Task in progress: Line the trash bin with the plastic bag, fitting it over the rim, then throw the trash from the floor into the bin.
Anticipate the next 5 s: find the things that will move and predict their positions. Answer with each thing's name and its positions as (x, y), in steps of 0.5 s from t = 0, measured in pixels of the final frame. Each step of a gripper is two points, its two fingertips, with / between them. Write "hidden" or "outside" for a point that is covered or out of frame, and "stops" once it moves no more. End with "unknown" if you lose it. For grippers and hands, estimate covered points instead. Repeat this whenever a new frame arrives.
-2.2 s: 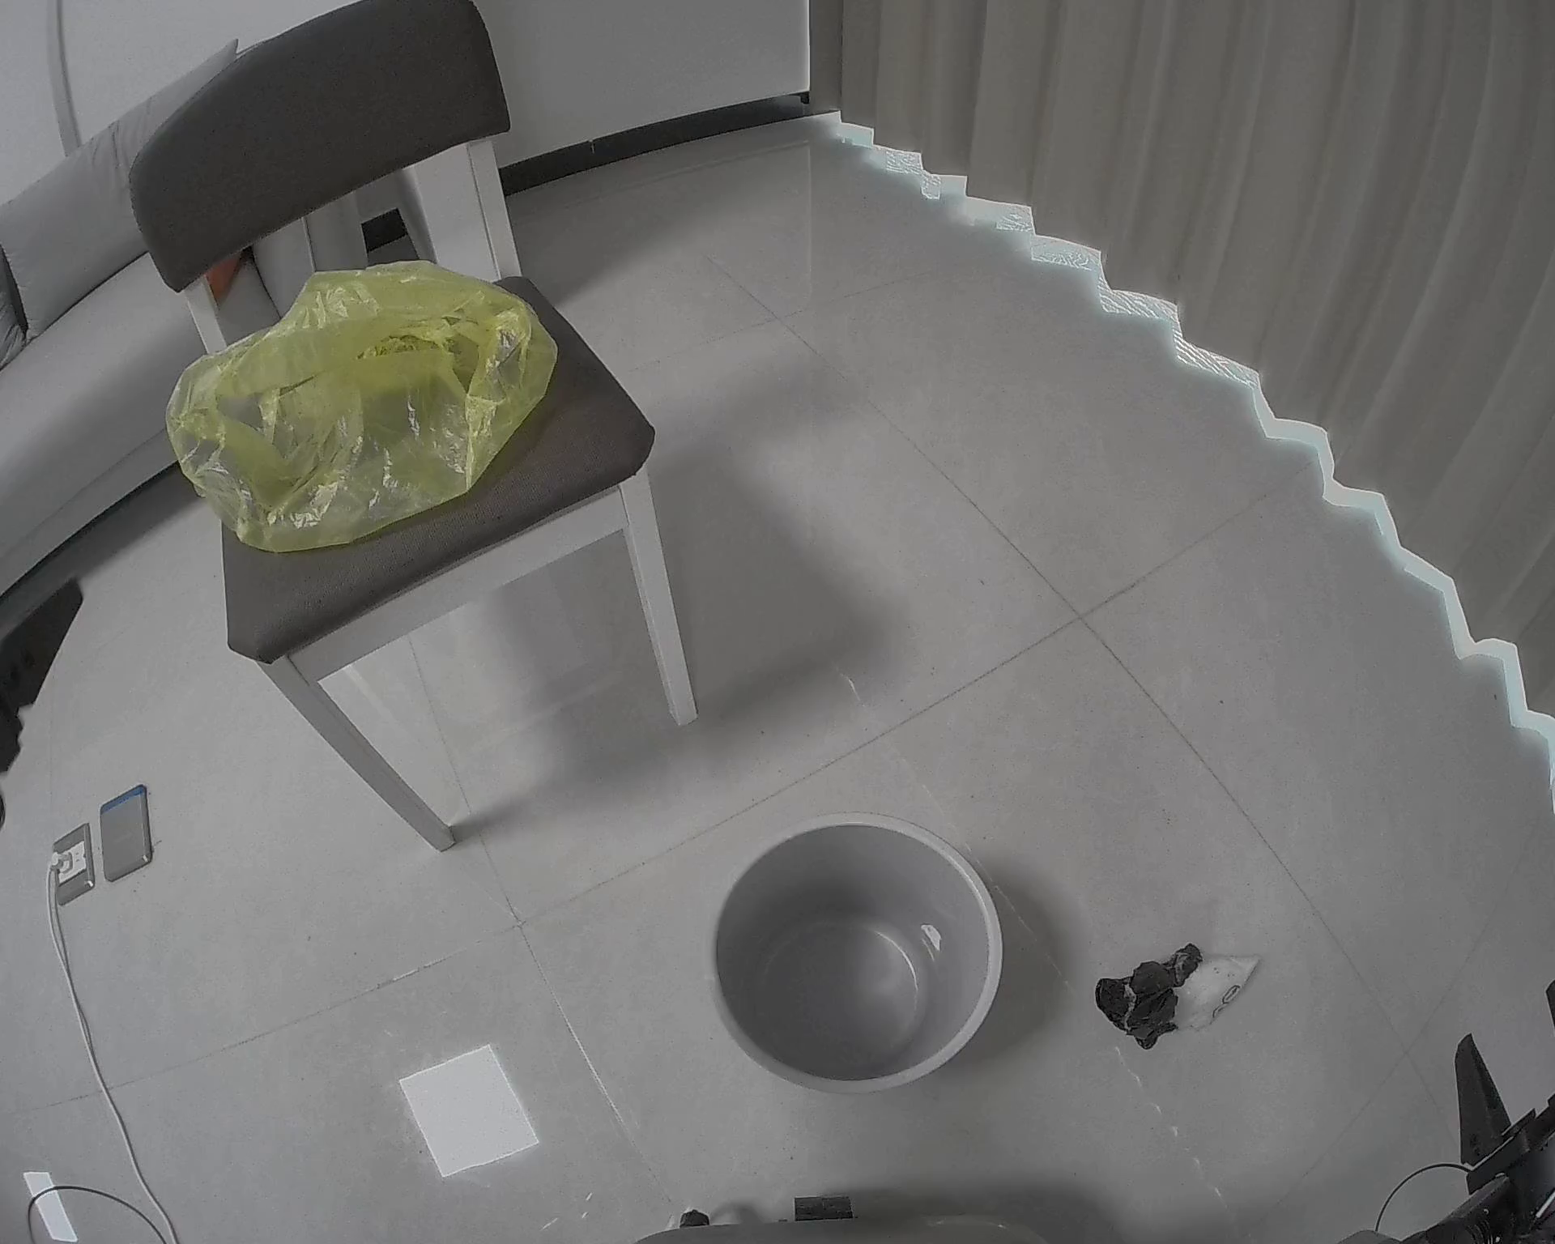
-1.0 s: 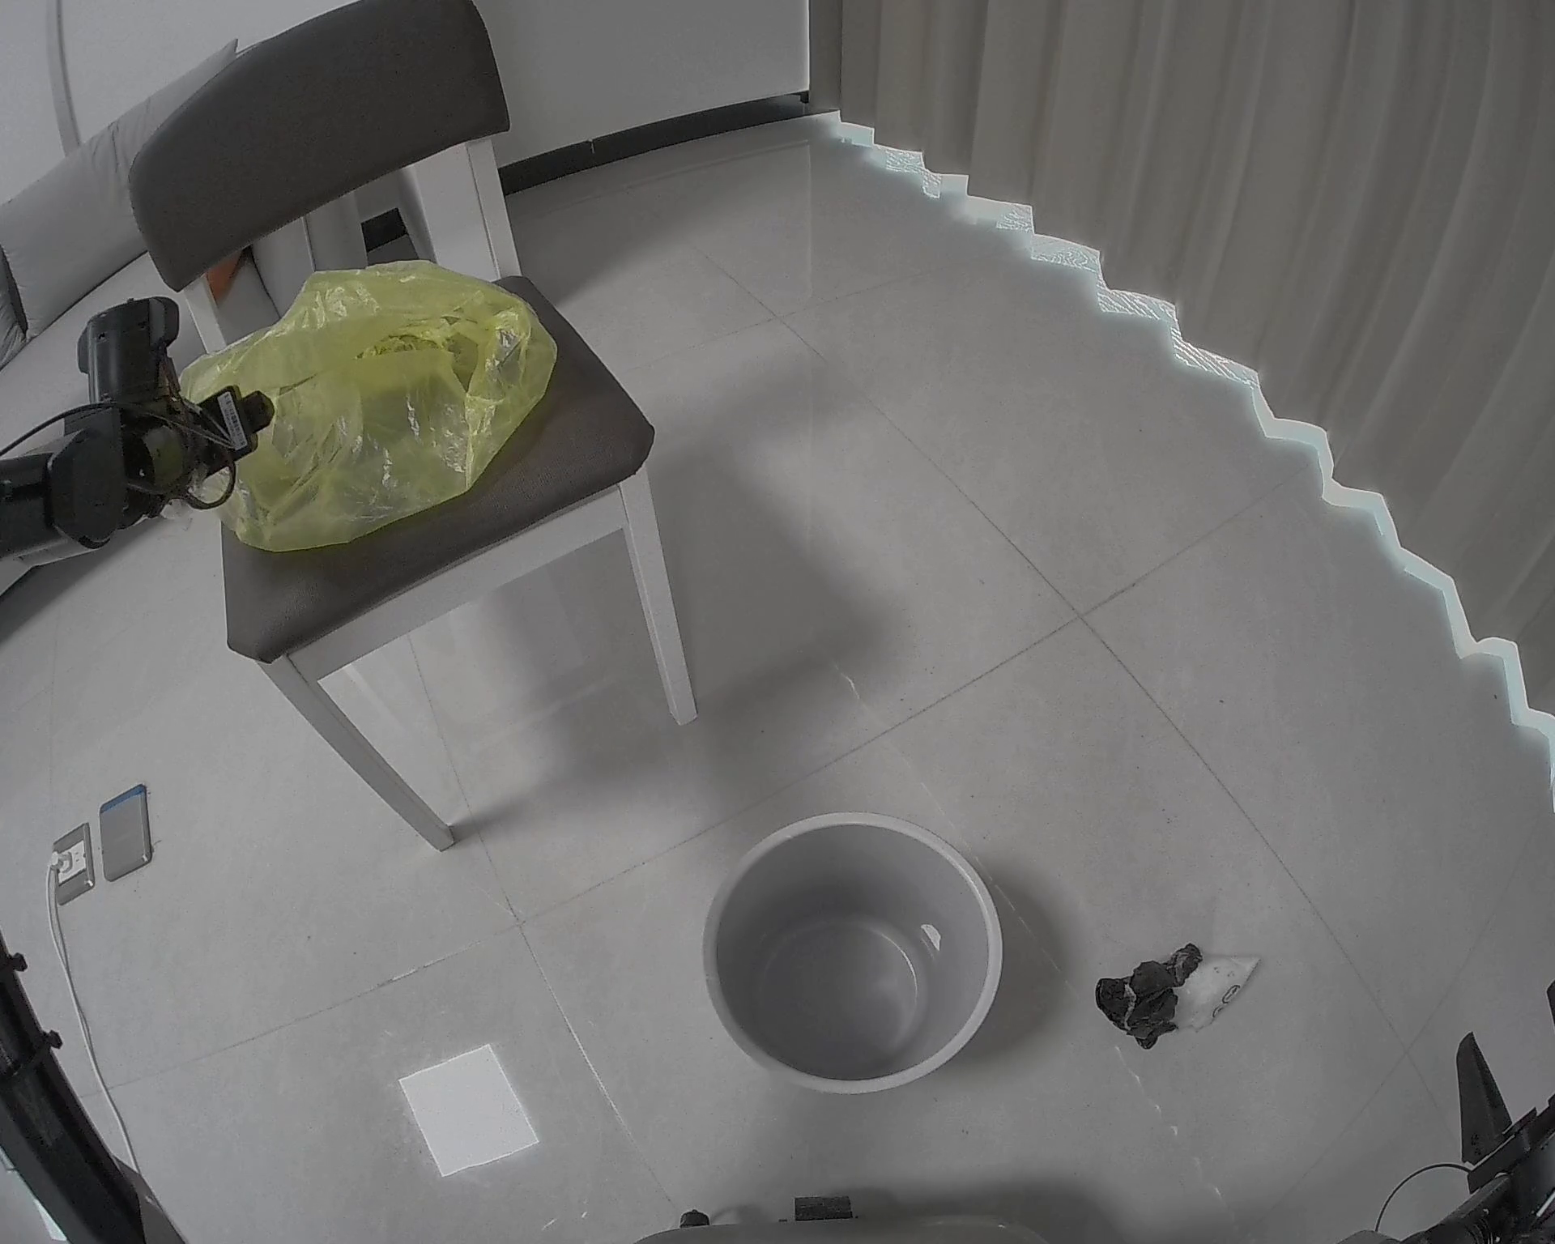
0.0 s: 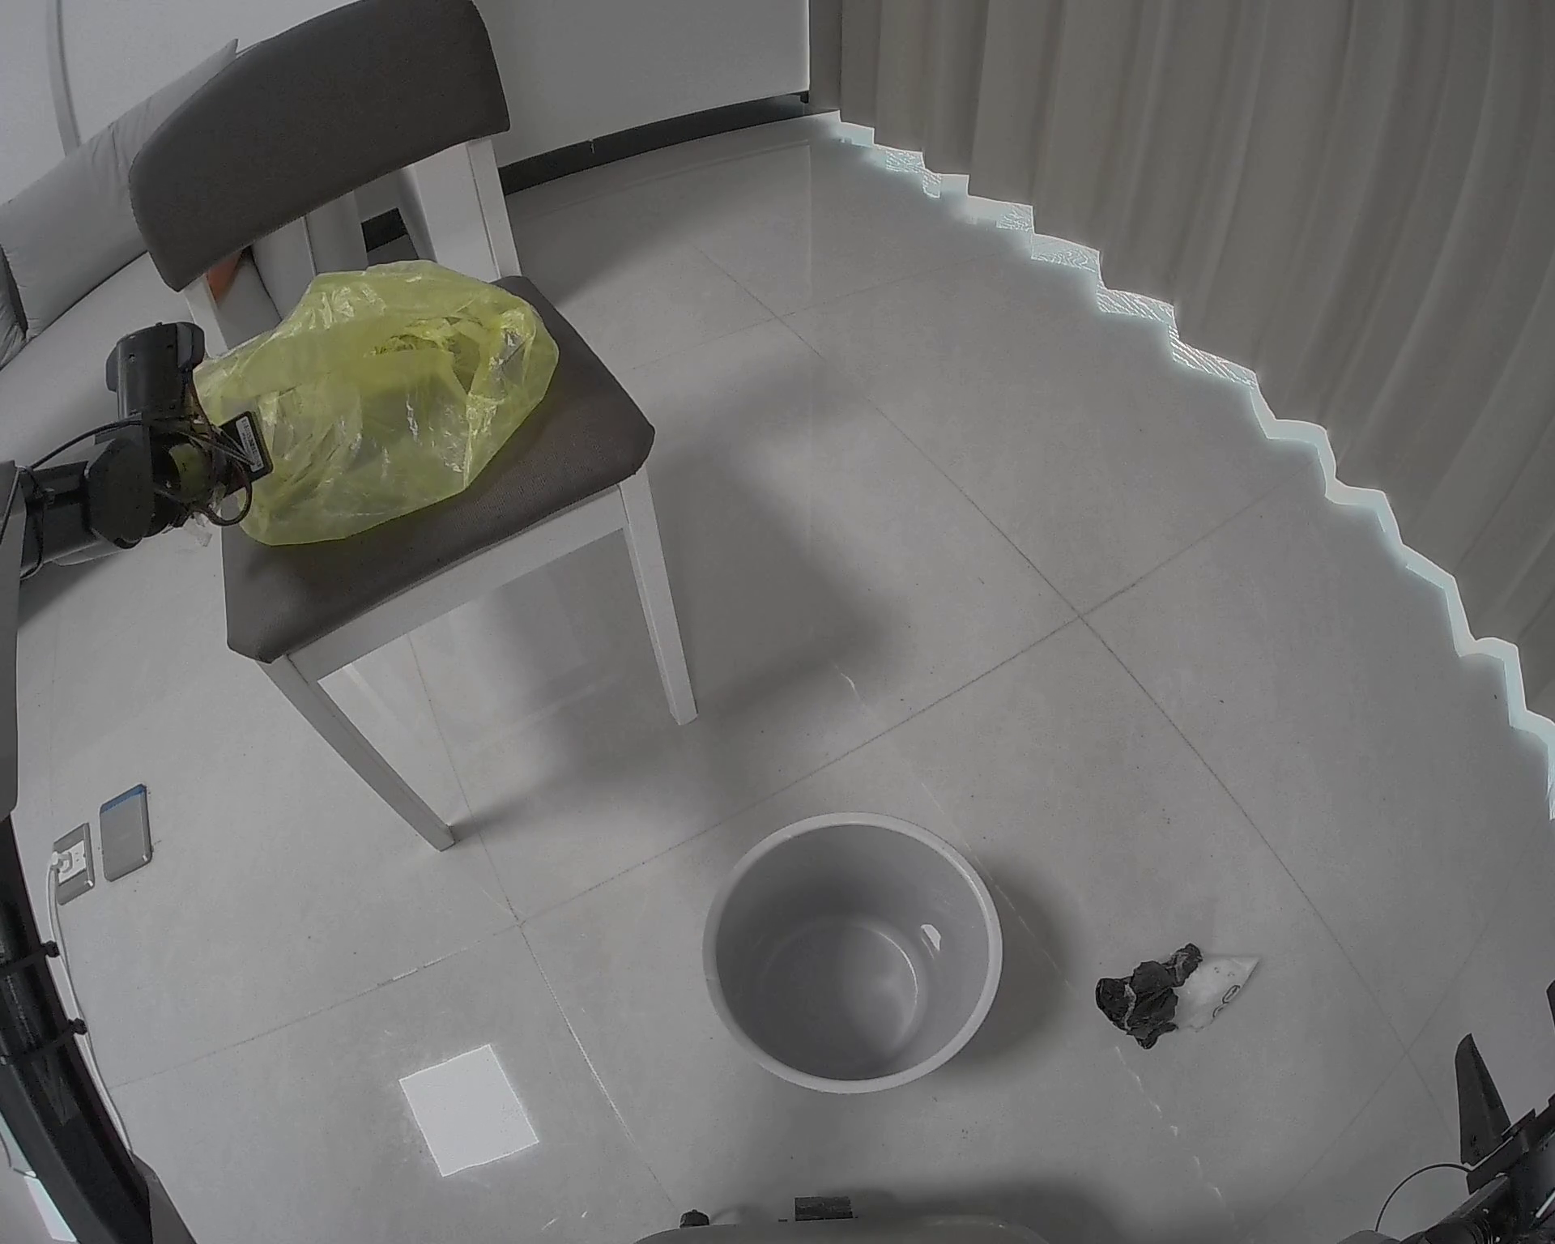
yellow plastic bag: (372, 401) (437, 367) (502, 333) (521, 407) (550, 389) (667, 352) (726, 404) (723, 418) (768, 418) (783, 429) (790, 442)
robot's left gripper: (228, 476)/(246, 466) (278, 359)/(283, 357) (377, 156)/(385, 158) (325, 42)/(330, 51) outside outside outside outside outside outside outside
robot's right gripper: (1471, 1036)/(1553, 988) (1540, 977)/outside outside (1458, 656)/(1516, 621) (1269, 585)/(1333, 601) (1165, 443)/(1243, 484) (1252, 366)/(1305, 423) (1162, 427)/(1228, 475) (1047, 572)/(1133, 594) (1024, 657)/(1103, 660) (1050, 672)/(1055, 672)

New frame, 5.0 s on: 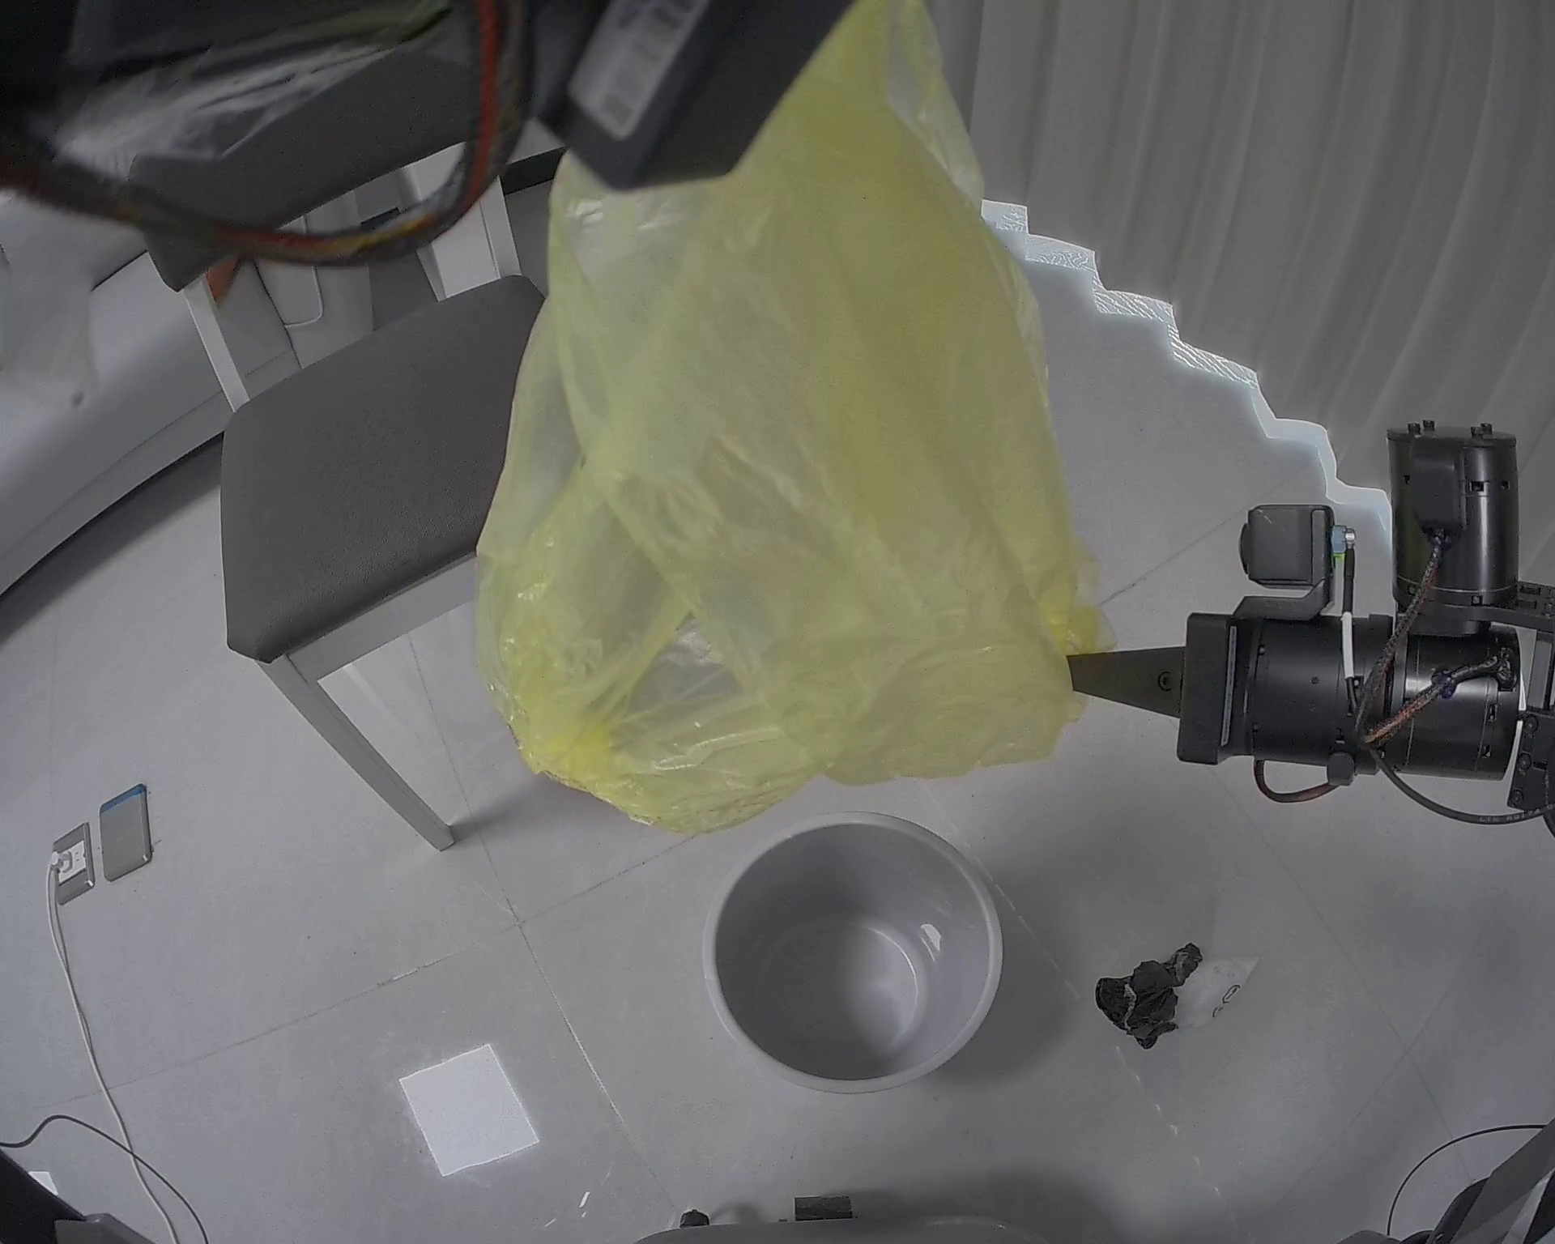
yellow plastic bag: (790, 442) (838, 498) (805, 702) (825, 845) (845, 899) (858, 941) (845, 954) (833, 967) (835, 957) (835, 947) (834, 942)
robot's left gripper: outside (717, 249)/(731, 253) (539, 629)/(549, 632) (651, 781)/(659, 782) (698, 851)/(705, 852) (711, 928)/(717, 929) (702, 956)/(708, 957) (673, 964)/(679, 965) (683, 937)/(690, 937) (688, 925)/(694, 926) (671, 897)/(677, 898)
robot's right gripper: (1050, 672)/(1055, 672) (1083, 700)/(1089, 700) (1083, 773)/(1089, 773) (1043, 894)/(1049, 893) (1016, 929)/(1022, 927) (1035, 986)/(1039, 984) (1007, 1007)/(1011, 1005) (979, 993)/(1073, 953) (922, 868)/(1019, 823) (869, 869)/(952, 821) (926, 813)/(930, 811)

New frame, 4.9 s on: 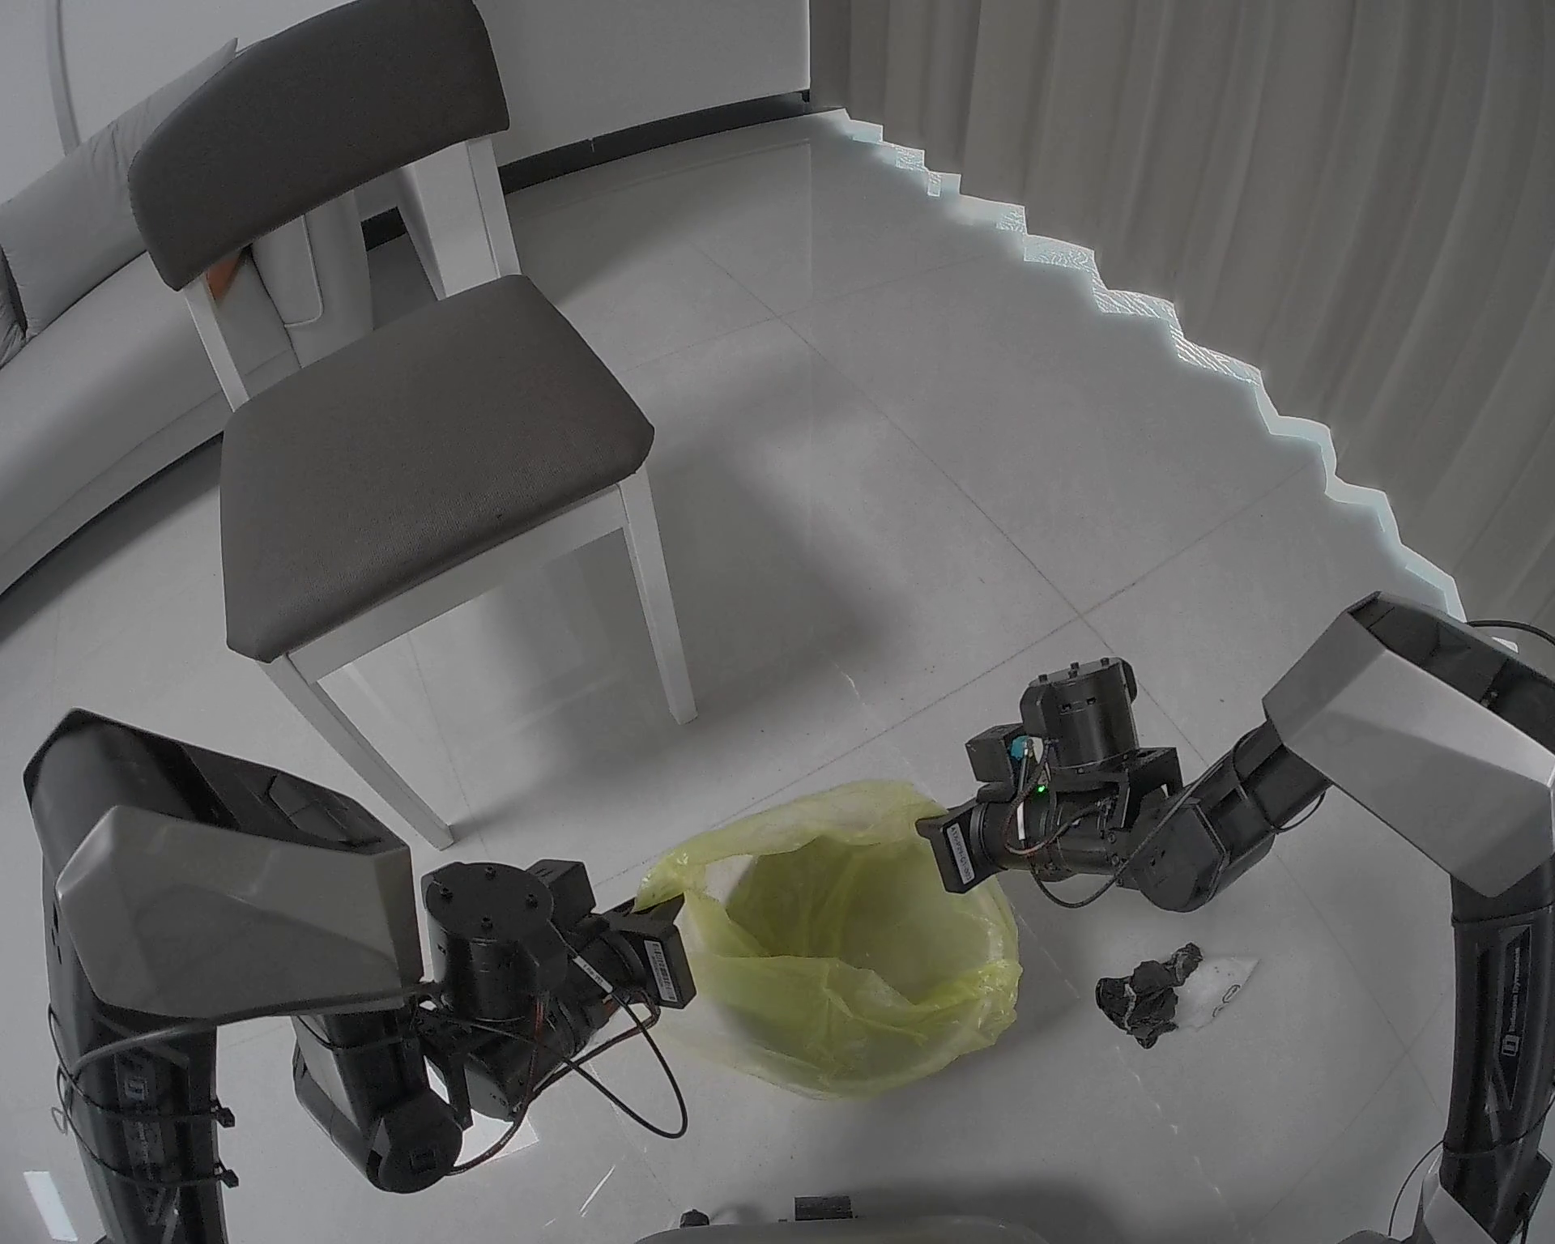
robot's left gripper: (675, 899)/(681, 900) (676, 895)/(681, 895) (676, 903)/(682, 904) (679, 907)/(691, 907) (599, 913)/(706, 909) (620, 971)/(725, 977) (547, 905)/(653, 905) (560, 938)/(663, 951) (599, 924)/(702, 938) (596, 909)/(701, 923) (600, 900)/(707, 915)
robot's right gripper: (920, 828)/(924, 825) (928, 795)/(932, 793) (925, 830)/(991, 796) (972, 822)/(1060, 778) (984, 895)/(1073, 845) (983, 934)/(1072, 885) (984, 937)/(1073, 891) (989, 927)/(1077, 884) (994, 915)/(1083, 874) (1007, 879)/(1094, 843) (982, 926)/(1067, 889)

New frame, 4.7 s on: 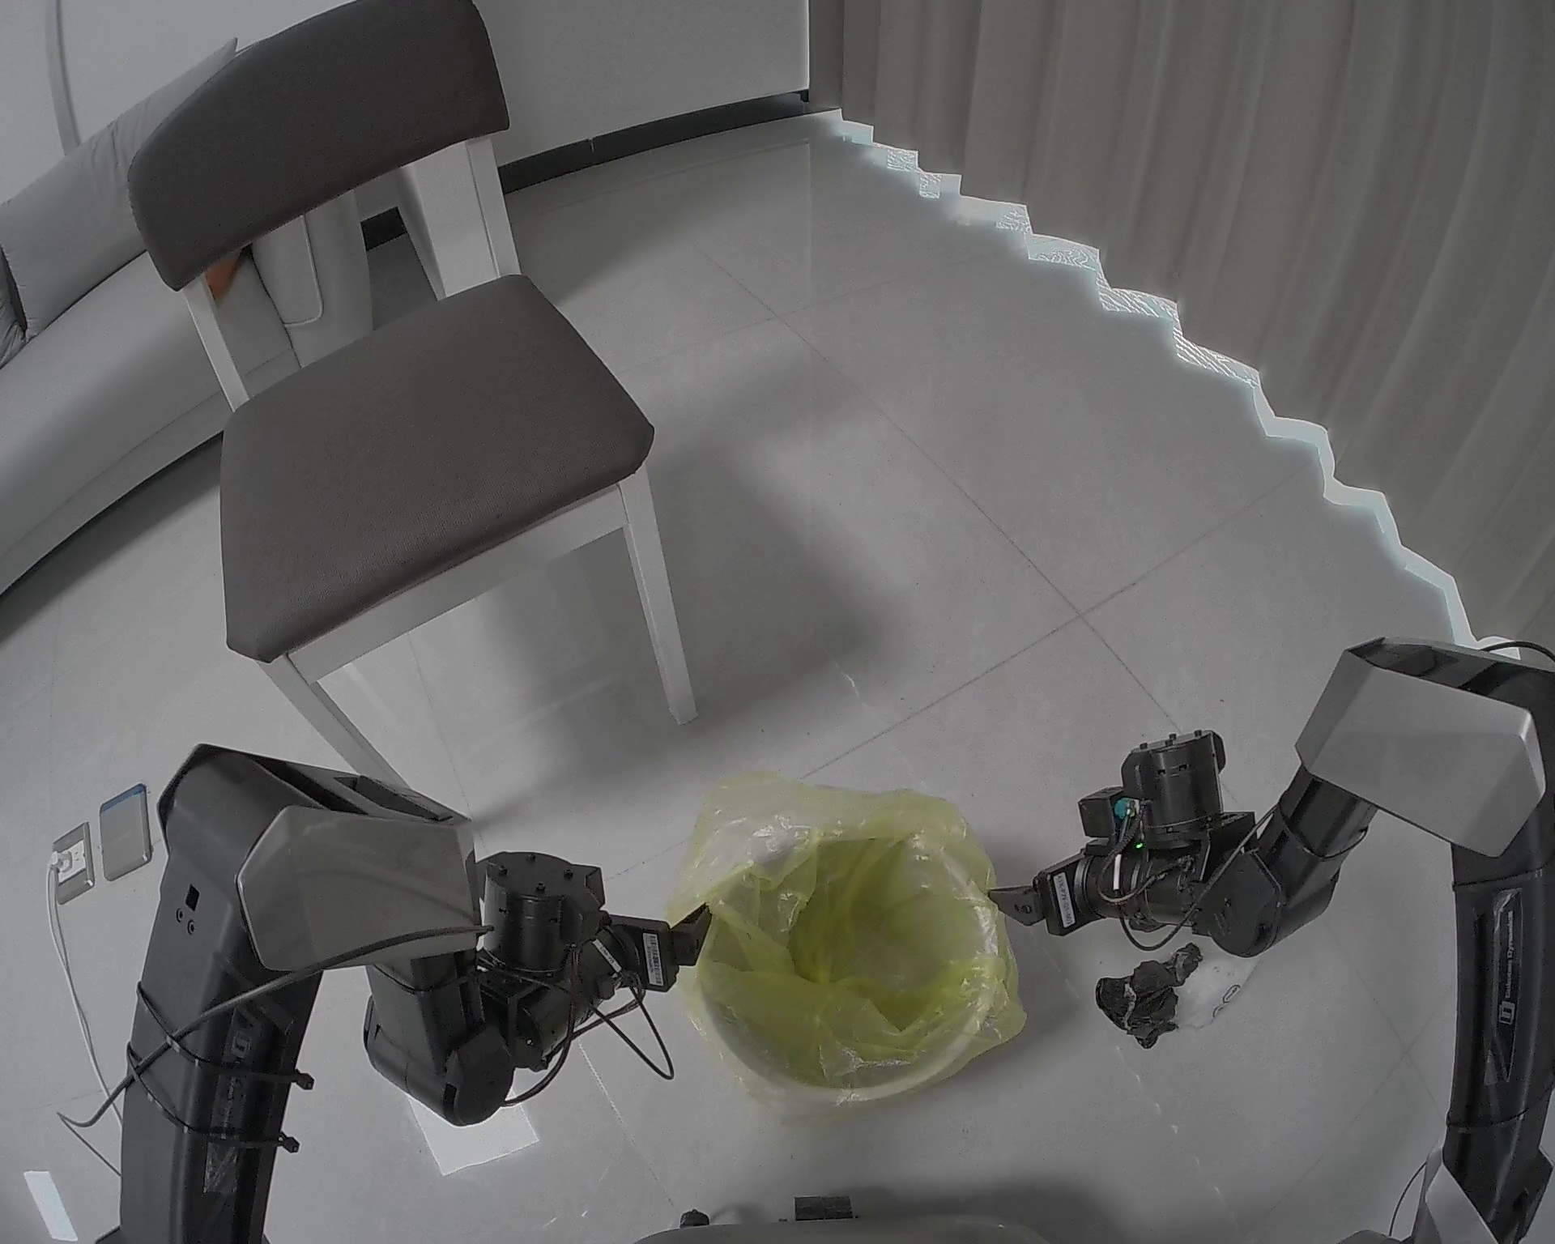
yellow plastic bag: (850, 943) (838, 943) (826, 946) (823, 949) (822, 960) (818, 971) (813, 977) (812, 979) (809, 956) (808, 933) (809, 928)
gray round trash bin: (850, 962) (836, 965) (834, 965) (833, 965) (832, 968) (828, 974) (823, 981) (821, 984) (818, 961) (816, 935) (816, 928)
crumpled black and white wrapper: (1171, 994) (1171, 994) (1171, 994) (1171, 994) (1171, 994) (1171, 994) (1171, 994) (1171, 994) (1168, 975) (1166, 956) (1166, 952)
robot's left gripper: (602, 904)/(707, 919) (598, 898)/(705, 911) (587, 858)/(696, 864) (582, 827)/(693, 831) (634, 812)/(741, 817) (621, 825)/(720, 828) (594, 796)/(691, 791) (536, 754)/(635, 743) (536, 758)/(637, 753) (536, 737)/(638, 730) (542, 748)/(643, 743)
robot's right gripper: (995, 894)/(1082, 857) (971, 931)/(1056, 892) (1009, 846)/(1099, 809) (953, 793)/(1047, 754) (908, 813)/(998, 774) (906, 856)/(993, 818) (980, 861)/(1064, 827) (1073, 949)/(1153, 907) (1081, 967)/(1162, 923) (1073, 954)/(1154, 908) (1082, 904)/(1159, 852)

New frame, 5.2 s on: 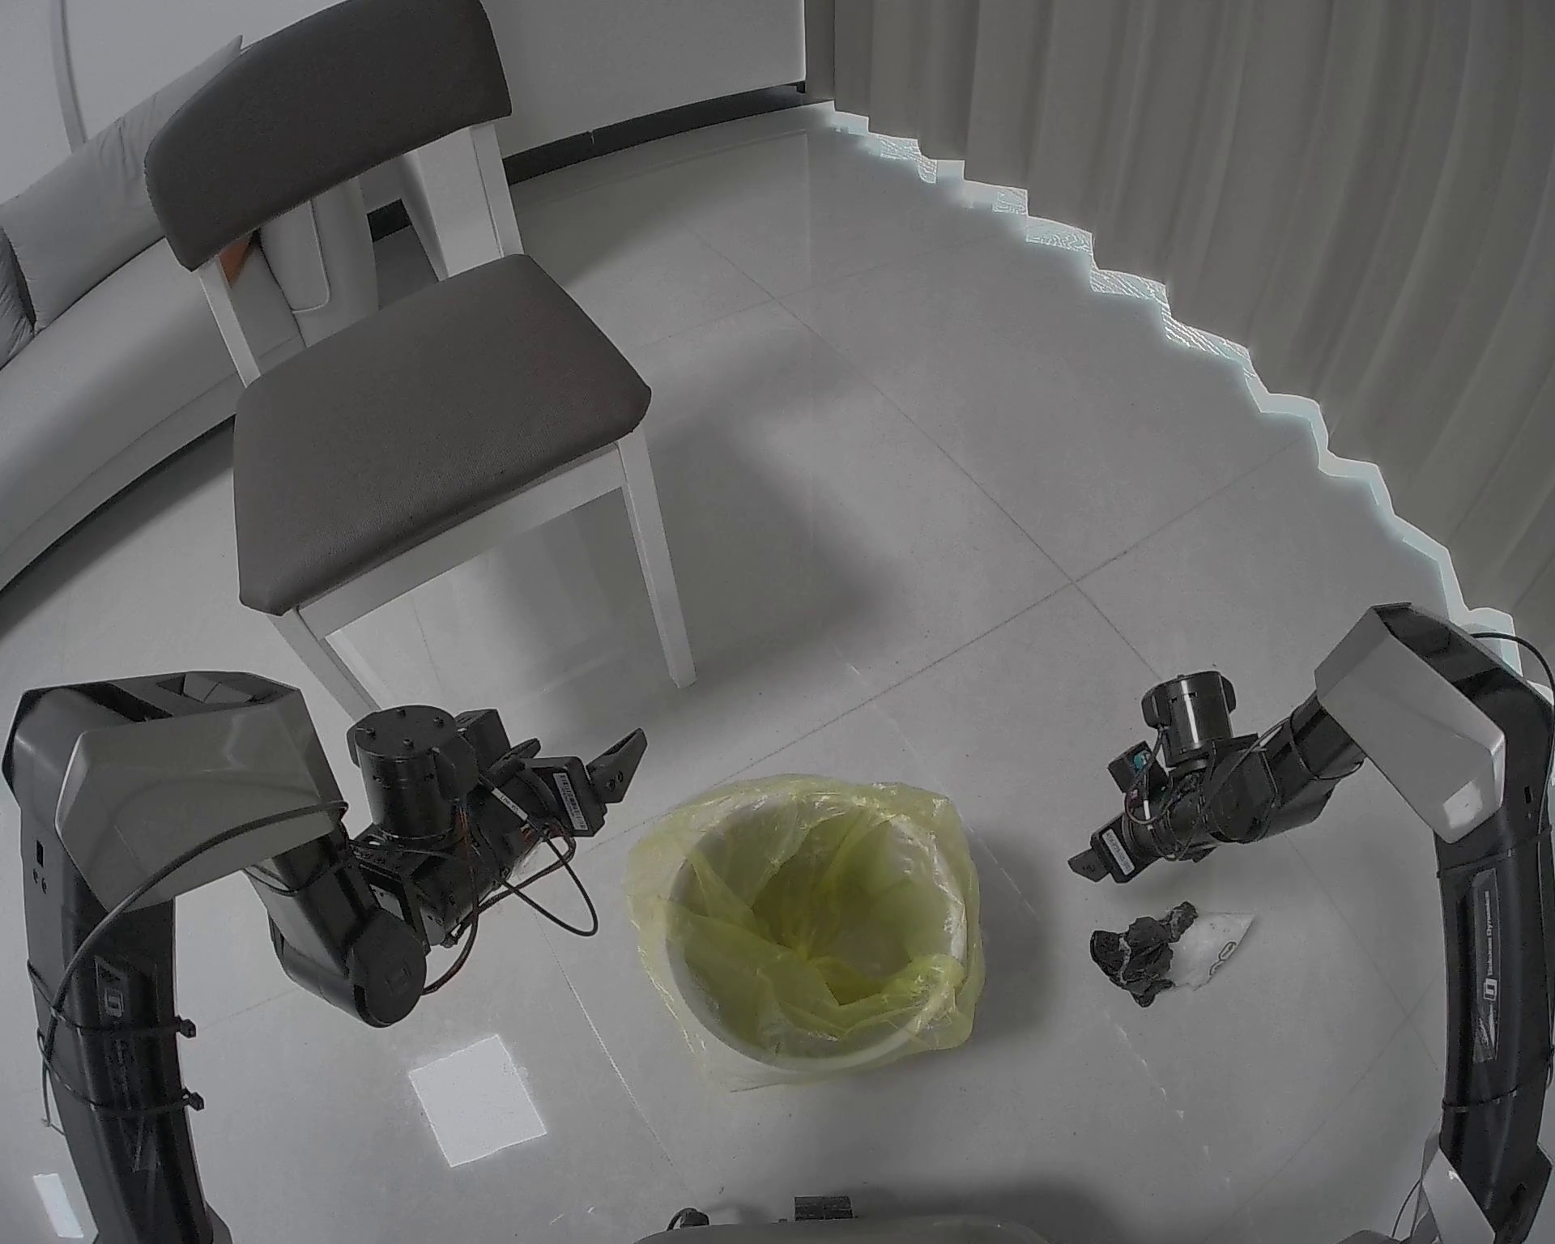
yellow plastic bag: (809, 928) (809, 928) (809, 887) stops
gray round trash bin: (816, 928) (816, 928) (816, 884) stops
crumpled black and white wrapper: (1166, 952) (1166, 952) (1161, 921) (1161, 921) (1159, 915) (1152, 898) (1154, 916) (1154, 921) (1154, 921) (1158, 924) (1173, 934)
robot's left gripper: (543, 752)/(644, 748) (542, 786)/(643, 786) (545, 790)/(645, 790) (537, 793)/(635, 791) (538, 811)/(635, 810) (545, 817)/(642, 817) (550, 821)/(649, 821) (550, 824)/(648, 824) (552, 826)/(651, 825) stops
robot's right gripper: (1077, 866)/(1151, 812) (1101, 919)/(1163, 857) (1096, 896)/(1158, 833) (1074, 926)/(1130, 861) (1080, 1031)/(1131, 968) (1057, 865)/(1113, 799) (1094, 850)/(1150, 786) (1094, 884)/(1148, 819) (1093, 903)/(1144, 834) (1084, 933)/(1132, 866) (1101, 998)/(1145, 937)

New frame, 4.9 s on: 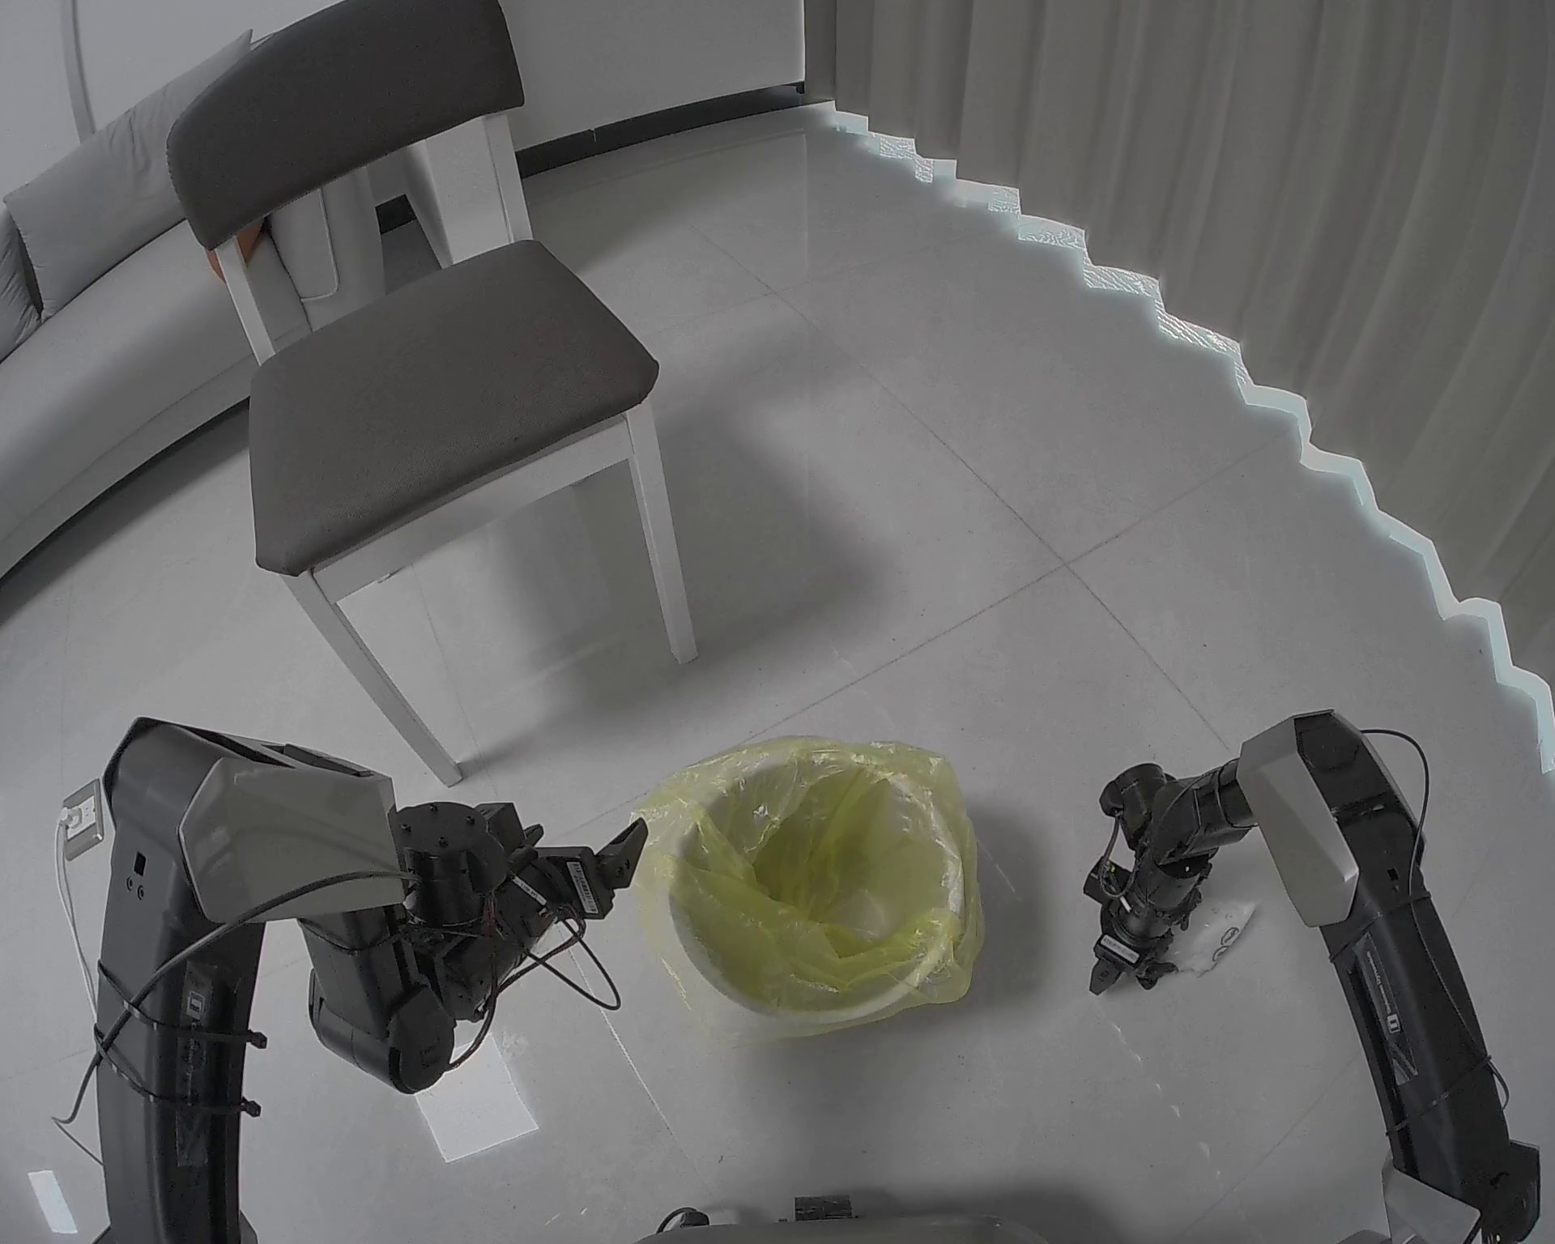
crumpled black and white wrapper: (1174, 935) (1170, 930) (1141, 840) (1056, 724) (863, 794) (790, 855) (808, 843) (806, 866) (819, 863) (792, 892) (797, 914)
robot's left gripper: (546, 836)/(645, 834) (545, 836)/(644, 835) (541, 826)/(640, 823) (517, 790)/(619, 785) (456, 743)/(561, 732) (398, 709)/(503, 691) (370, 722)/(472, 703) (367, 723)/(469, 704) (373, 732)/(474, 713) (378, 743)/(479, 725) (392, 754)/(495, 739)
robot's right gripper: (1097, 987)/(1145, 923) (1127, 973)/(1129, 970) (1125, 832)/(1128, 829) (1061, 690)/(1064, 685) (860, 808)/(865, 803) (780, 853)/(786, 848) (814, 822)/(818, 818) (765, 873)/(769, 869) (831, 850)/(836, 847) (793, 892)/(831, 864) (807, 864)/(895, 806)

